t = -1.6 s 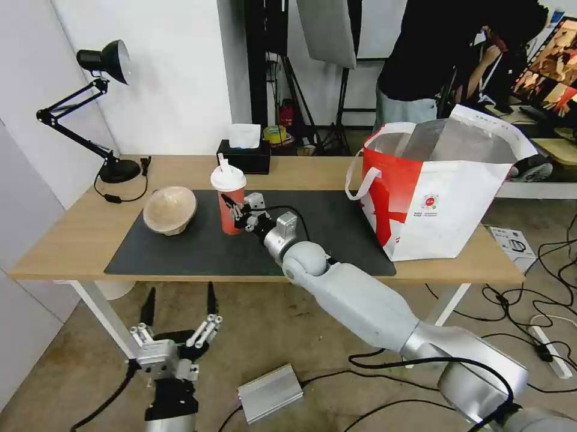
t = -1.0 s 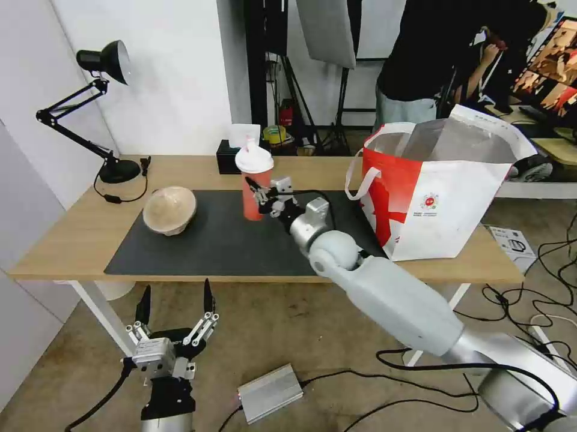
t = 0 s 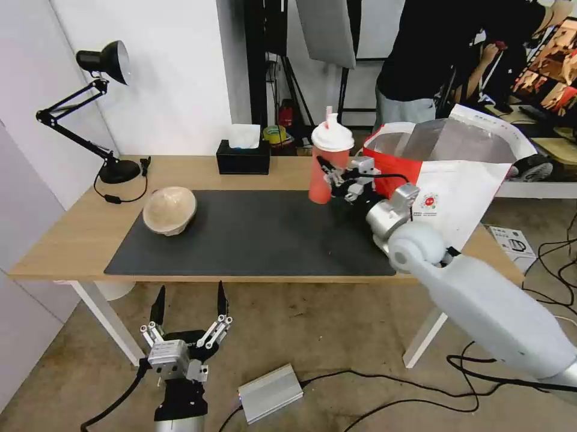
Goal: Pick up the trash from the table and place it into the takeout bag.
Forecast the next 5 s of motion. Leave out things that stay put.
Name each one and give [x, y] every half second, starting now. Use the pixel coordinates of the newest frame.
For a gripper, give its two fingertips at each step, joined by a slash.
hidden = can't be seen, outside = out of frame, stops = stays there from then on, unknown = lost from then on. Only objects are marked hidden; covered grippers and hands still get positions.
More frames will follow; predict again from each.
red cup with white lid and straw: [327, 160] [353, 132] [383, 106] [414, 88] [432, 79] [433, 93] [430, 113] [423, 139] [424, 167] [430, 164] [429, 160]
robot's right gripper: [322, 156]/[321, 156] [347, 127]/[346, 127] [373, 105]/[372, 105] [407, 87]/[405, 87] [424, 78]/[423, 79] [430, 95]/[429, 95] [426, 111]/[425, 111] [431, 126]/[410, 130] [450, 137]/[411, 147] [456, 134]/[416, 147] [451, 132]/[412, 147]

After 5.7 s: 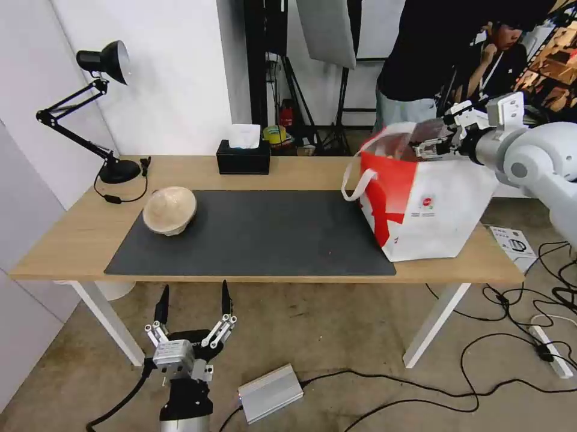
robot's right gripper: [450, 127]/[411, 143] [449, 127]/[410, 143] [453, 128]/[412, 143] [463, 116]/[418, 125] [480, 119]/[429, 123] [488, 137]/[434, 136] [472, 168]/[417, 166] [463, 206]/[407, 205] [451, 250]/[396, 248] [435, 276]/[383, 274] [426, 285]/[374, 284]

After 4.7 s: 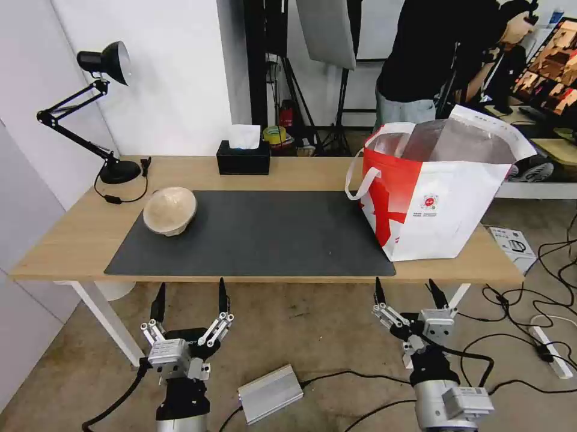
robot's left gripper: [162, 288]/[222, 282] [162, 288]/[222, 281] [161, 288]/[221, 282] [158, 287]/[218, 279] [136, 280]/[191, 264] [123, 290]/[164, 262] [125, 278]/[154, 247] [135, 268]/[157, 235] [129, 266]/[150, 232] [133, 258]/[152, 224] [143, 247]/[159, 212]

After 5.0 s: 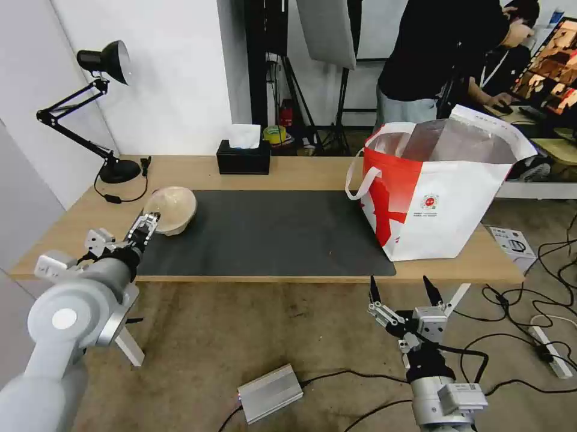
beige paper bowl: [170, 211] [170, 211] [170, 211] [170, 211] [170, 211] [170, 210] [171, 209] [172, 209] [178, 205] [184, 205] [186, 194]
robot's left gripper: [143, 247]/[159, 212] [144, 248]/[160, 214] [149, 244]/[166, 211] [156, 238]/[172, 206] [154, 236]/[170, 205] [153, 236]/[168, 205] [154, 235]/[170, 204] [166, 230]/[178, 206] [171, 225]/[175, 218] [174, 224]/[174, 224] [174, 214]/[174, 214]

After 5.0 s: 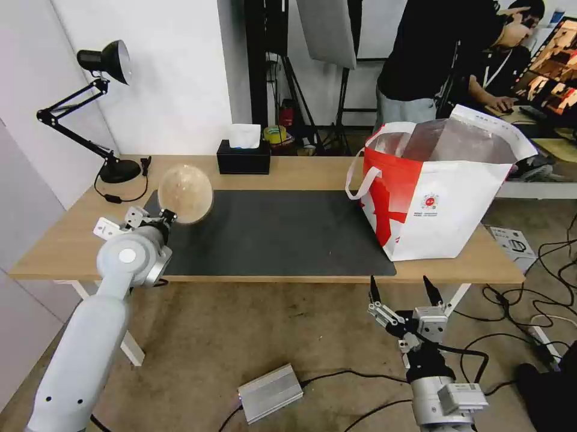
beige paper bowl: [186, 194] [209, 152] [247, 129] [298, 111] [338, 103] [378, 95] [415, 93] [420, 117] [419, 132] [425, 136] hidden
robot's left gripper: [174, 214]/[174, 214] [197, 174]/[197, 174] [230, 152]/[230, 152] [289, 131]/[289, 131] [322, 120]/[322, 120] [352, 106]/[352, 106] [385, 114]/[385, 114] [392, 137]/[392, 137] [388, 147]/[388, 147] [393, 147]/[395, 147] [384, 140]/[408, 141]

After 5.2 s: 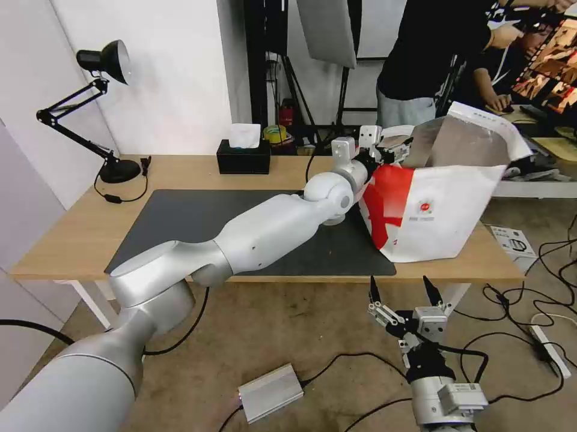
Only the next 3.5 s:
robot's left gripper: [380, 137]/[414, 138] [348, 112]/[389, 114] [298, 144]/[336, 145] [258, 173]/[295, 174] [215, 207]/[258, 212] [179, 246]/[229, 249] [144, 280]/[200, 276] [145, 293]/[200, 286]

